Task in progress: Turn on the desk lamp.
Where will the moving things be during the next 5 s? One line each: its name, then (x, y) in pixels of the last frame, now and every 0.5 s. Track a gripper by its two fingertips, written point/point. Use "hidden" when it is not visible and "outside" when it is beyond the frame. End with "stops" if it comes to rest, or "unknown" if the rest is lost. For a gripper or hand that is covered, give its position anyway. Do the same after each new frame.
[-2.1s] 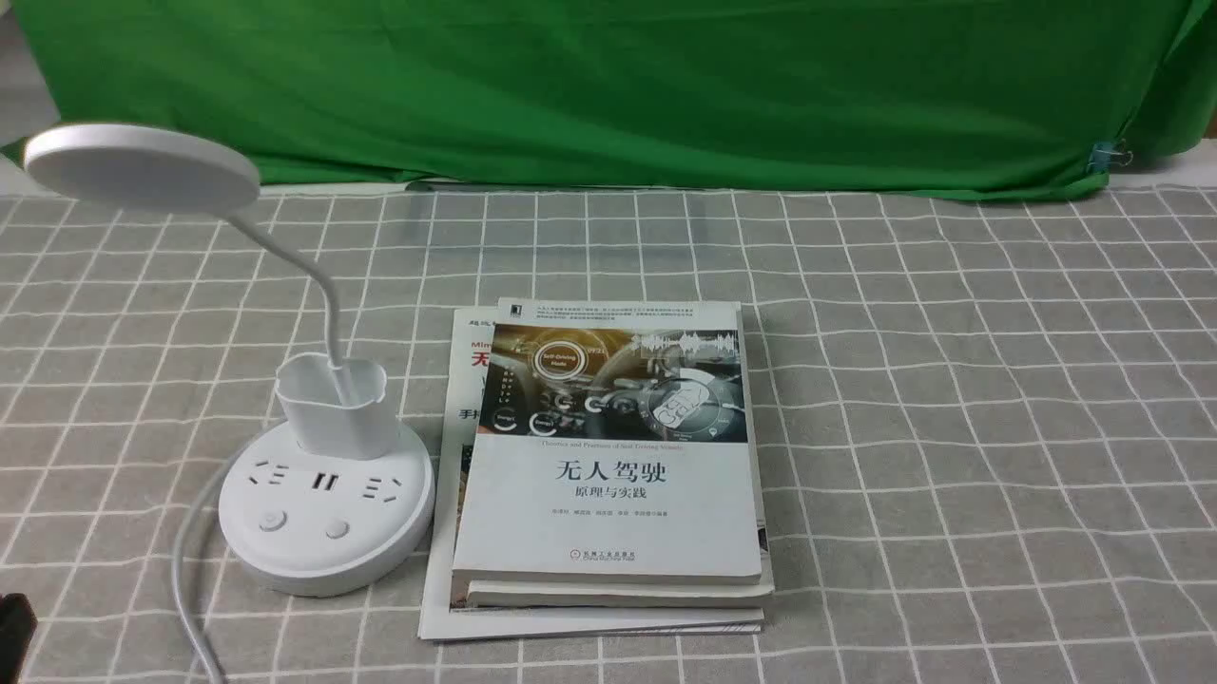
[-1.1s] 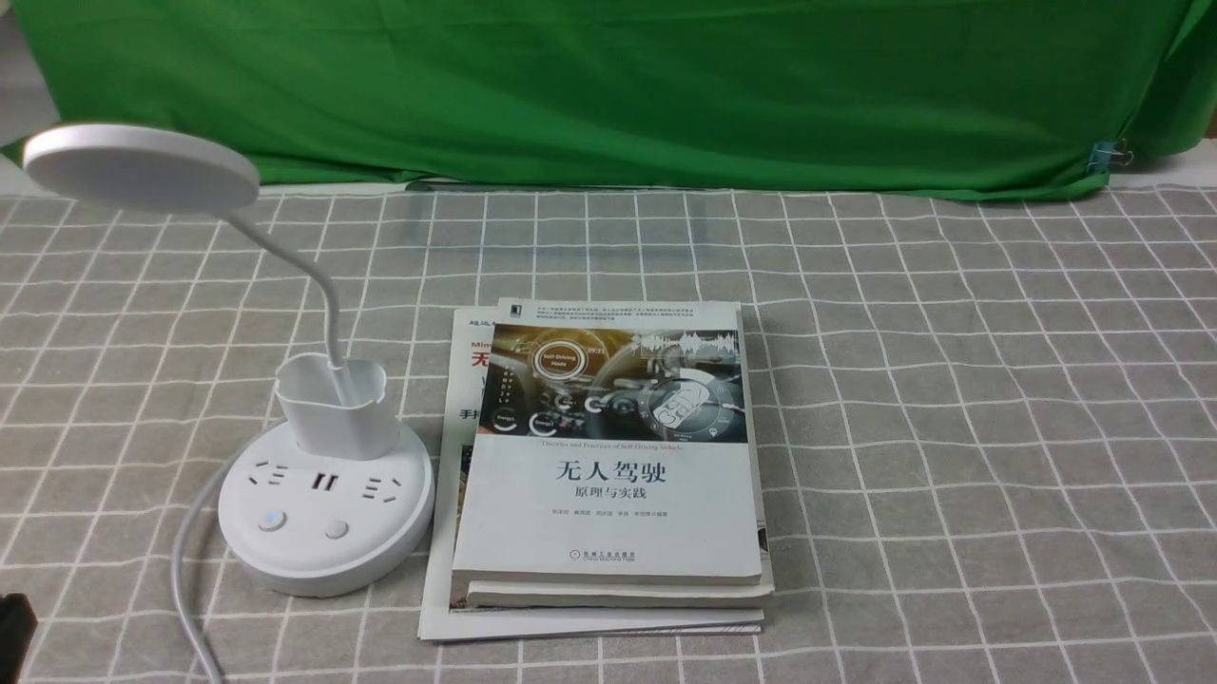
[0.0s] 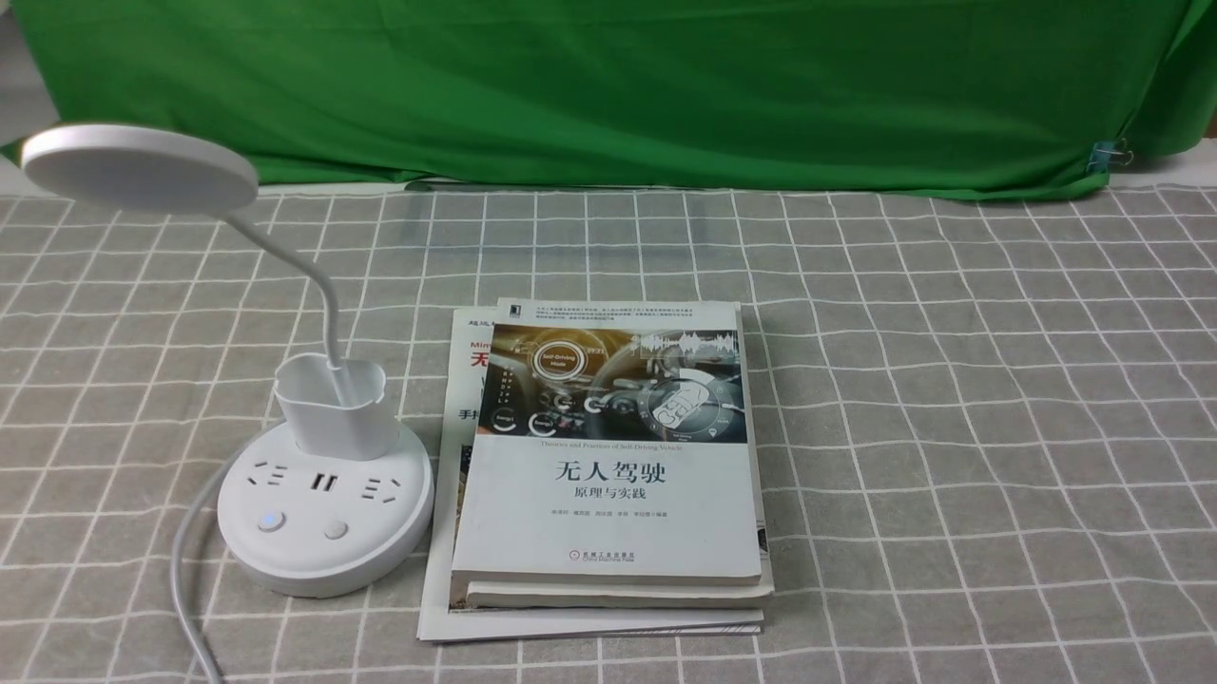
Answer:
robot's left gripper: outside outside (111, 573)/(115, 572) (292, 548)/(295, 549) (342, 505)/(345, 505) (356, 510)/(358, 511) (366, 510)/(368, 511) (360, 475)/(363, 476) (287, 539)/(290, 540) (128, 476)/(132, 477) (118, 475)/(123, 477)

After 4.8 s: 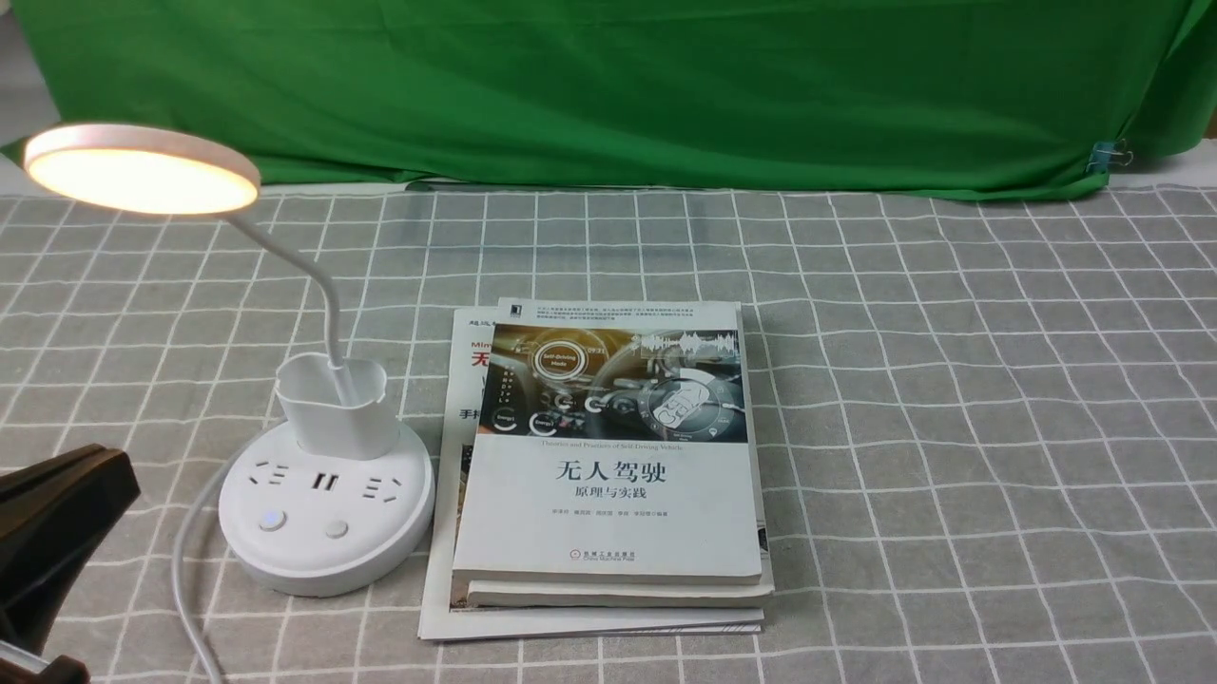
robot's left gripper: (119, 475)/(123, 476) (63, 471)/(67, 473) (47, 622)/(51, 623) (39, 610)/(44, 611) stops

